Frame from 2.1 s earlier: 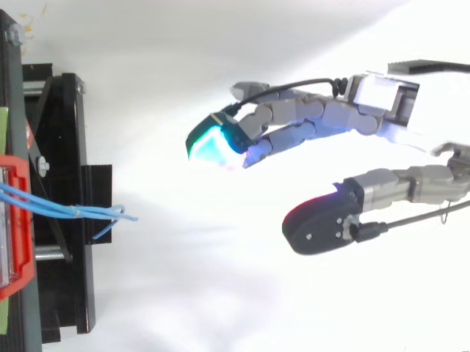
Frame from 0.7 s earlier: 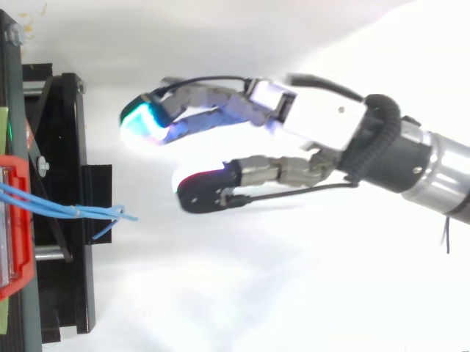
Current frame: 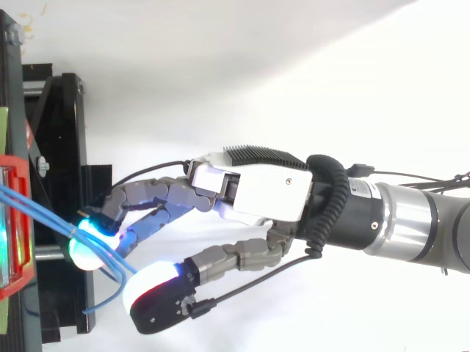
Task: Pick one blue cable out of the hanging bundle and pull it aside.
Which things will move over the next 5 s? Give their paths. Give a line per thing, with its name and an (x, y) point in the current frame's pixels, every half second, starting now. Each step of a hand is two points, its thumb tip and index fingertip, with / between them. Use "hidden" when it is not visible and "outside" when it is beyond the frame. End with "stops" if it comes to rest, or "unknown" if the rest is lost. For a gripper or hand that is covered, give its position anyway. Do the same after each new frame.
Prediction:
blue cable: (70, 229) (72, 233) (70, 228) (72, 227) (75, 233) (84, 233) (86, 217) (91, 205) (103, 205) (109, 202) (108, 201)
bundle of blue cables: (72, 241) (73, 243) (71, 233) (72, 232) (75, 235) (76, 235) (79, 224) (82, 214) (86, 211) (90, 205) (90, 206)
robot hand with glowing fingertips: (129, 307)/(84, 264) (129, 320)/(90, 282) (112, 292)/(84, 260) (95, 295)/(73, 263) (93, 284)/(74, 269) (99, 292)/(76, 268) (95, 271)/(82, 252) (90, 253)/(88, 240) (85, 247)/(92, 241) (82, 240)/(98, 238) (80, 231)/(97, 234)

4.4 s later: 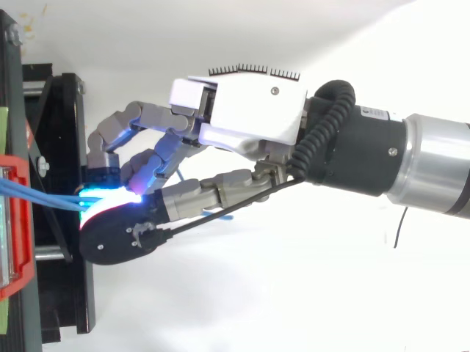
blue cable: (109, 202) (108, 201) (107, 201) (107, 201) (109, 203) (107, 198) (107, 194) (103, 194) (103, 194) (107, 189) (112, 172)
bundle of blue cables: (90, 205) (90, 206) (91, 206) (91, 209) (92, 216) (92, 214) (92, 213) (91, 201) (93, 195) (94, 202) (103, 184)
robot hand with glowing fingertips: (82, 242)/(98, 239) (80, 233)/(97, 235) (78, 224)/(97, 231) (81, 221)/(98, 229) (91, 229)/(102, 230) (99, 242)/(99, 230) (105, 252)/(97, 230) (91, 219)/(99, 228) (82, 207)/(101, 225) (95, 224)/(99, 222) (87, 150)/(107, 205)

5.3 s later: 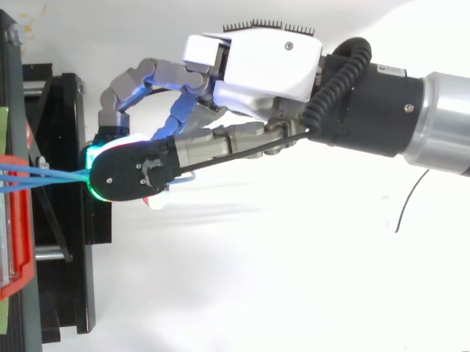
blue cable: (112, 169) (123, 166) (138, 158) (135, 159) (132, 160) (128, 161) (128, 161) (131, 169) (131, 167) (134, 160) (132, 157)
bundle of blue cables: (101, 180) (104, 182) (109, 185) (110, 184) (111, 183) (112, 182) (113, 183) (121, 184) (129, 179) (128, 186) (133, 176)
robot hand with glowing fingertips: (90, 177)/(107, 198) (106, 195)/(106, 188) (134, 216)/(120, 183) (127, 204)/(120, 184) (120, 193)/(120, 185) (114, 182)/(120, 186) (120, 188)/(119, 186) (133, 187)/(134, 192) (149, 186)/(145, 180) (172, 207)/(147, 175) (150, 168)/(148, 173)

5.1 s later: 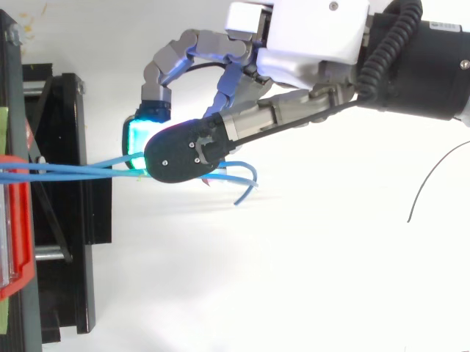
blue cable: (132, 157) (134, 156) (136, 155) (141, 161) (147, 166) (164, 167) stops
bundle of blue cables: (134, 174) (136, 172) (137, 171) (122, 175) (107, 180) (87, 191) (73, 193) stops
robot hand with glowing fingertips: (146, 160)/(148, 173) (148, 167)/(150, 172) (152, 169)/(154, 170) (187, 175)/(189, 170) (222, 180)/(224, 171) (231, 183)/(226, 176) (224, 188)/(214, 181) (219, 192)/(207, 184) stops

